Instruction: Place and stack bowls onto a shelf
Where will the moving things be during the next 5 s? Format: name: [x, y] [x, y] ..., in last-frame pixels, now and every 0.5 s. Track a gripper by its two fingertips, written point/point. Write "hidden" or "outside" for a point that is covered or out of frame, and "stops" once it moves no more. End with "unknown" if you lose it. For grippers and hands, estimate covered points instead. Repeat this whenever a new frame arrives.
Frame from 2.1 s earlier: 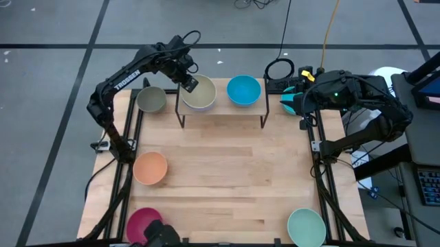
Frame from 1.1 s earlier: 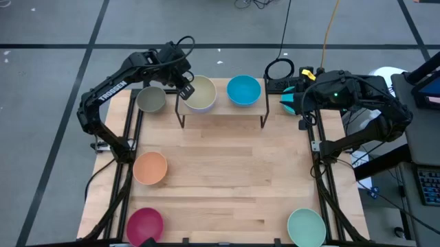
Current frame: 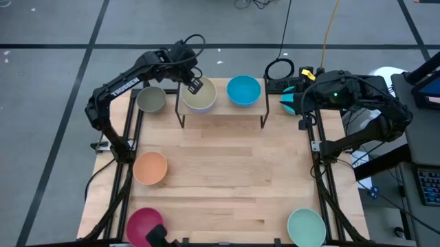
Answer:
robot's left gripper: [192, 76]/[192, 76] [192, 76]/[192, 76] [185, 86]/[185, 86] [176, 114]/[176, 115] [173, 127]/[173, 128] stops
robot's right gripper: [280, 101]/[280, 95] [280, 101]/[280, 95] [287, 107]/[287, 101] [289, 120]/[289, 116] [295, 160]/[293, 156] [308, 188]/[306, 185] [299, 196]/[298, 192] [300, 210]/[298, 205] [299, 211]/[297, 205] [300, 213]/[298, 208] [297, 213]/[295, 211]

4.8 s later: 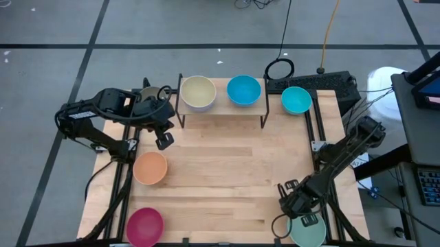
mint green bowl: [307, 228] [302, 224] [284, 204] [265, 167] [254, 124] [252, 91] [249, 86] [246, 82] [247, 85] [247, 89] [247, 91]
robot's left gripper: [173, 125]/[174, 126] [173, 125]/[174, 126] [173, 125]/[174, 126] [173, 125]/[174, 126] [173, 125]/[174, 126] [177, 123]/[177, 124] [176, 119]/[177, 120] [176, 116]/[176, 117] stops
robot's right gripper: [298, 214]/[296, 209] [295, 212]/[295, 212] [281, 186]/[281, 186] [263, 147]/[263, 147] [259, 106]/[259, 106] [260, 73]/[260, 73] [253, 66]/[253, 66] [253, 68]/[253, 68] [253, 75]/[253, 75] [250, 78]/[251, 77] [249, 80]/[251, 75]

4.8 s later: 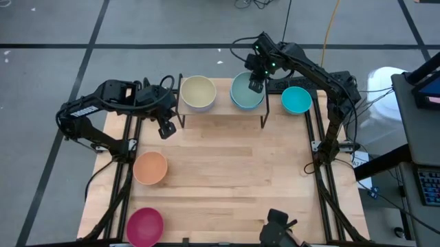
robot's right gripper: [249, 80]/[251, 76] [249, 80]/[250, 74] [243, 71]/[245, 64] [239, 73]/[240, 67] [238, 75]/[239, 69] [240, 71]/[241, 64] [258, 90]/[258, 84] [260, 116]/[259, 114] [253, 126]/[253, 126] [248, 121]/[248, 121] [247, 112]/[247, 112]

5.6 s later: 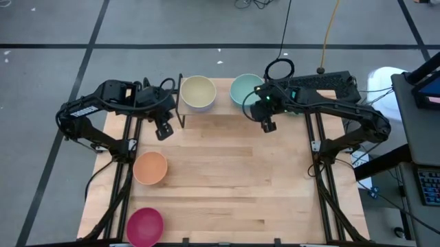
robot's left gripper: [172, 116]/[173, 117] [172, 122]/[172, 123] [174, 124]/[174, 125] [178, 136]/[179, 139] [174, 154]/[176, 157] [178, 171]/[180, 175] [176, 170]/[179, 173] [155, 170]/[158, 172] [157, 175]/[160, 177] stops
robot's right gripper: [250, 111]/[250, 111] [255, 120]/[255, 120] [258, 123]/[258, 123] [263, 124]/[263, 124] [267, 121]/[267, 121] stops

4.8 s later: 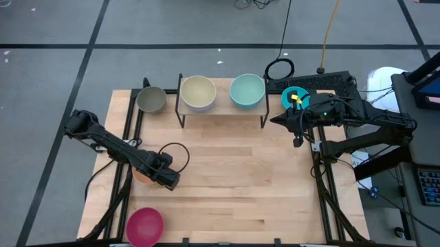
orange bowl: [148, 167] [148, 162] [148, 157] [155, 132] [164, 103] [173, 74] [184, 76] [190, 80] [195, 87] stops
robot's left gripper: [160, 177]/[163, 179] [158, 175]/[159, 175] [162, 170]/[163, 170] [170, 143]/[171, 143] [174, 110]/[174, 110] [180, 85]/[180, 86] [196, 95]/[196, 95] [197, 99]/[197, 100] [200, 103]/[200, 104] stops

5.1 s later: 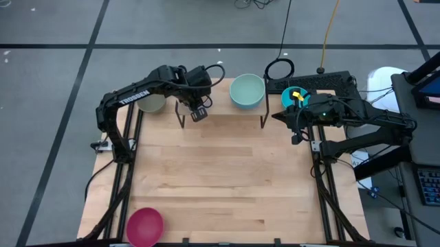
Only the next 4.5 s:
robot's left gripper: [200, 103]/[200, 104] [199, 101]/[200, 105] [195, 96]/[198, 101] [185, 86]/[187, 91] [172, 83]/[175, 88] [170, 86]/[173, 91] [170, 86]/[173, 91] [170, 86]/[173, 91] [170, 86]/[172, 91] [165, 92]/[168, 97]
robot's right gripper: [272, 115]/[272, 115] [272, 115]/[272, 115] [271, 114]/[271, 114] [241, 105]/[241, 105] [210, 105]/[210, 105] [205, 87]/[205, 87] [201, 91]/[201, 91] [203, 95]/[203, 95] [205, 96]/[205, 96] [244, 95]/[244, 95]

